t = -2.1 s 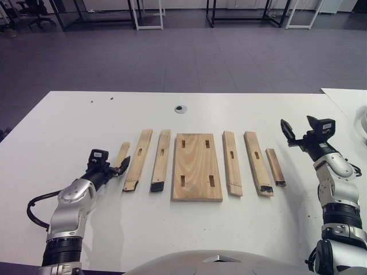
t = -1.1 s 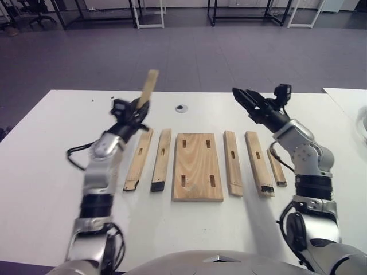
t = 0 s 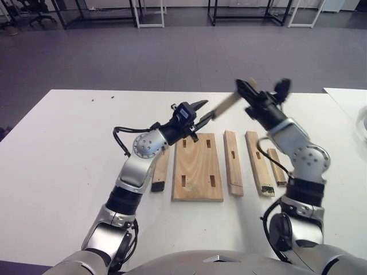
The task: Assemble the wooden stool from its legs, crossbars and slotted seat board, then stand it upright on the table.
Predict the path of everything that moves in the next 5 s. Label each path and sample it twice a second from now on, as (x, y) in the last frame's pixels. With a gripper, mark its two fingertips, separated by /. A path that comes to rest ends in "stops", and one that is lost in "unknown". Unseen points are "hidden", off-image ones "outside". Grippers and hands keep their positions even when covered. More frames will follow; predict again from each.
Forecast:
short wooden crossbar: (233, 99) (255, 141) (249, 144) (248, 144) (246, 143) (243, 143) (231, 127) (212, 118) (196, 120) (178, 153) (180, 157)
slotted wooden leg: (232, 163) (232, 163) (233, 162) (236, 162) (239, 162) (240, 161) (219, 142) (194, 131) (175, 131) (152, 156) (150, 153)
slotted wooden leg: (258, 163) (256, 163) (254, 162) (256, 162) (258, 162) (262, 162) (264, 162) stops
slotted wooden seat board: (197, 167) (197, 167) (197, 167) (197, 167) (197, 167) (197, 167) (197, 167) (197, 167) (197, 167) (195, 167) (188, 167)
left gripper: (208, 101)/(215, 112) (165, 107)/(179, 112) (163, 111)/(177, 115) (163, 111)/(176, 115) (162, 112)/(176, 116) (165, 114)/(179, 117) (178, 107)/(191, 106) (176, 105)/(189, 100) (162, 111)/(174, 105) (143, 134)/(154, 131) (146, 132)/(157, 130)
right gripper: (236, 79)/(244, 82) (259, 126)/(267, 129) (253, 128)/(260, 132) (244, 142)/(254, 141) (234, 155)/(248, 150) (234, 165)/(248, 159) (219, 152)/(232, 144) (206, 146)/(218, 134) (204, 151)/(214, 136) (217, 184)/(224, 170) (209, 184)/(216, 170)

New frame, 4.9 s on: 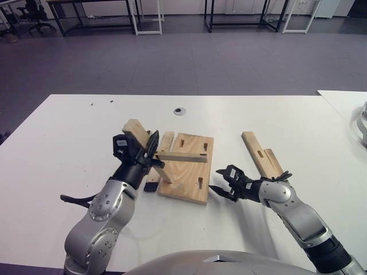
short wooden crossbar: (181, 157) (177, 156) (183, 159) (204, 160) (209, 160) (209, 160) (209, 160) (209, 160) (210, 160) (223, 154) (227, 150)
slotted wooden leg: (150, 154) (148, 152) (154, 151) (172, 154) (177, 155) (177, 155) (177, 155) (177, 155) (178, 154) (192, 153) (198, 151)
slotted wooden leg with black tip: (159, 161) (159, 161) (158, 161) (157, 160) (157, 160) (159, 159) (194, 76) (210, 82) (262, 141) (268, 145) (265, 144)
slotted wooden seat board: (189, 168) (186, 166) (188, 167) (200, 166) (203, 166) (203, 166) (203, 166) (203, 166) (204, 166) (210, 162) (211, 159)
left gripper: (147, 132)/(158, 130) (145, 131)/(156, 130) (150, 131)/(163, 130) (159, 96)/(179, 95) (145, 147)/(166, 150) (146, 162)/(159, 166) (175, 89)/(192, 96) (185, 89)/(197, 102) (159, 130)/(174, 148) (157, 149)/(176, 165) (158, 143)/(181, 156)
right gripper: (209, 186)/(216, 171) (208, 177)/(216, 163) (208, 173)/(216, 160) (239, 139)/(252, 131) (248, 132)/(263, 125) (239, 140)/(251, 132) (221, 39)/(232, 40) (227, 47)/(237, 48) (277, 116)/(286, 117) (284, 119)/(293, 122) (276, 117)/(287, 120)

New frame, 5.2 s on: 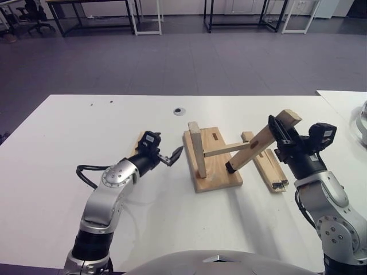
short wooden crossbar: (227, 149) (224, 147) (224, 149) (221, 149) (213, 153) (183, 168) (176, 156) (169, 135) (176, 133) (185, 126) (194, 118)
slotted wooden leg: (198, 151) (197, 151) (196, 151) (192, 150) (184, 149) (159, 150) (162, 136) (172, 117) (182, 117) (199, 115) (216, 113)
slotted wooden leg with black tip: (261, 143) (251, 138) (252, 140) (251, 141) (244, 150) (211, 184) (188, 173) (157, 153) (162, 148) (167, 133) (172, 117)
slotted wooden seat board: (210, 159) (208, 159) (207, 158) (207, 155) (205, 157) (201, 174) (199, 170) (199, 166) (202, 166) (201, 166) (199, 165)
left gripper: (160, 133)/(183, 146) (162, 88)/(192, 96) (171, 84)/(204, 93) (168, 74)/(203, 86) (159, 80)/(192, 95) (122, 152)/(143, 171) (150, 153)/(165, 175) (150, 142)/(166, 162) (156, 156)/(172, 178) (153, 145)/(171, 163) (151, 134)/(170, 149)
right gripper: (270, 115)/(281, 117) (251, 113)/(265, 116) (243, 123)/(259, 122) (245, 98)/(258, 97) (242, 94)/(251, 92) (221, 176)/(217, 160) (232, 151)/(239, 140) (229, 159)/(233, 146) (224, 146)/(232, 136) (245, 153)/(255, 147) (265, 160)/(278, 157)

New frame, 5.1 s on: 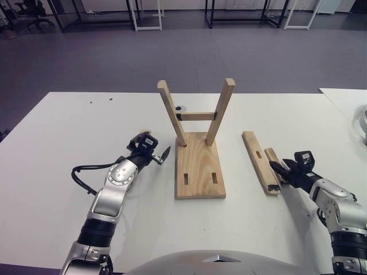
short wooden crossbar: (276, 166) (245, 123) (213, 80) (208, 85) (157, 114) (121, 138) (123, 139) (125, 140) (118, 142) (123, 143) (97, 100)
slotted wooden leg: (135, 159) hidden hidden hidden (135, 159) (135, 159) (134, 160) (131, 160) (126, 161) (128, 159) (118, 112)
left gripper: (150, 132)/(170, 146) (176, 94)/(193, 97) (202, 55)/(215, 49) (198, 60)/(210, 56) (146, 98)/(155, 94) (111, 126)/(117, 123) (115, 127)/(122, 125) (118, 128)/(126, 125) (116, 153)/(133, 154) (116, 165)/(133, 167) (107, 128)/(124, 130)
right gripper: (270, 162)/(282, 159) (239, 125)/(251, 118) (209, 89)/(221, 77) (204, 94)/(215, 82) (233, 110)/(247, 100) (249, 129)/(264, 121) (247, 135)/(261, 127) (246, 136)/(260, 128) (245, 133)/(259, 125) (243, 134)/(257, 125) (241, 96)/(253, 92)

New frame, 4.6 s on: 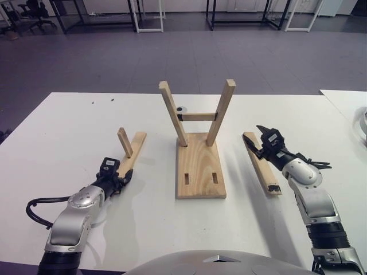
short wooden crossbar: (125, 143) (90, 89) (162, 47) (211, 109) (243, 150) (236, 148) (226, 148) (221, 147) stops
slotted wooden leg: (220, 113) (220, 113) (220, 113) (220, 113) (220, 113) (220, 112) (220, 108) (220, 105) stops
slotted wooden leg: (129, 159) (116, 100) (190, 62) (234, 120) (261, 159) (257, 155) (252, 145) (250, 140) stops
slotted wooden leg: (261, 163) (261, 163) (261, 163) (261, 163) (261, 163) (261, 163) (261, 163) (261, 163) (261, 163) (249, 129) (227, 74)
slotted wooden seat board: (199, 165) (199, 165) (199, 165) (199, 165) (199, 165) (200, 164) (208, 160) (210, 157) stops
left gripper: (116, 166)/(132, 169) (105, 119)/(122, 120) (165, 84)/(184, 93) (163, 119)/(181, 132) (157, 147)/(175, 159) (156, 148)/(175, 161) (159, 146)/(177, 159) (159, 145)/(177, 157) (161, 144)/(179, 157) (165, 108)/(184, 118) (170, 48)/(191, 52)
right gripper: (243, 134)/(256, 125) (241, 87)/(252, 84) (192, 13)/(205, 14) (241, 86)/(252, 88) (272, 134)/(282, 137) (265, 130)/(275, 132) (250, 121)/(261, 120) (267, 95)/(285, 96) (265, 133)/(283, 131) (244, 140)/(260, 130) (229, 94)/(245, 76)

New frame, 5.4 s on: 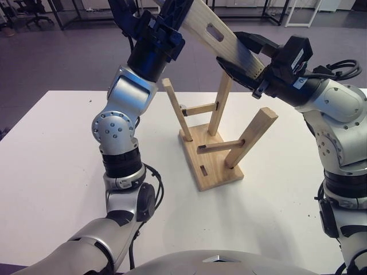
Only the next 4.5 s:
short wooden crossbar: (200, 111) (198, 110) (196, 110) (196, 110) (201, 112) (201, 113) (201, 114) (201, 114) (207, 130) (218, 130)
short wooden crossbar: (220, 147) (207, 147) (195, 147) (187, 148) (188, 150) (193, 152) (198, 155) (201, 156) (176, 173) (167, 156)
slotted wooden leg: (220, 104) (219, 106) (218, 107) (219, 109) (223, 112) (223, 112) (224, 112) (224, 112) (231, 135) (239, 140)
slotted wooden leg with black tip: (178, 111) (176, 109) (174, 107) (174, 106) (179, 107) (179, 109) (179, 111) (179, 111) (185, 119) (201, 115)
slotted wooden leg: (249, 139) (237, 143) (225, 146) (218, 149) (218, 152) (224, 154) (230, 155) (233, 155) (201, 183) (184, 175)
slotted wooden leg: (210, 30) (185, 74) (160, 118) (150, 144) (159, 142) (163, 145) (167, 149) (170, 150) (148, 155) (152, 138)
slotted wooden seat board: (209, 157) (202, 157) (195, 157) (192, 157) (194, 159) (196, 160) (198, 161) (200, 161) (191, 178) (193, 171)
left gripper: (174, 0)/(196, 0) (156, 47)/(175, 45) (139, 94)/(153, 91) (134, 122)/(146, 117) (149, 119)/(161, 116) (155, 107)/(169, 109) (161, 94)/(176, 102) (165, 83)/(178, 91) (143, 156)/(155, 166) (144, 168)/(156, 180)
right gripper: (217, 57)/(233, 32) (219, 91)/(233, 71) (220, 124)/(233, 111) (223, 144)/(234, 133) (226, 143)/(236, 130) (229, 130)/(240, 118) (231, 117)/(244, 107) (234, 107)/(246, 99) (209, 171)/(215, 156) (226, 160)/(231, 147)

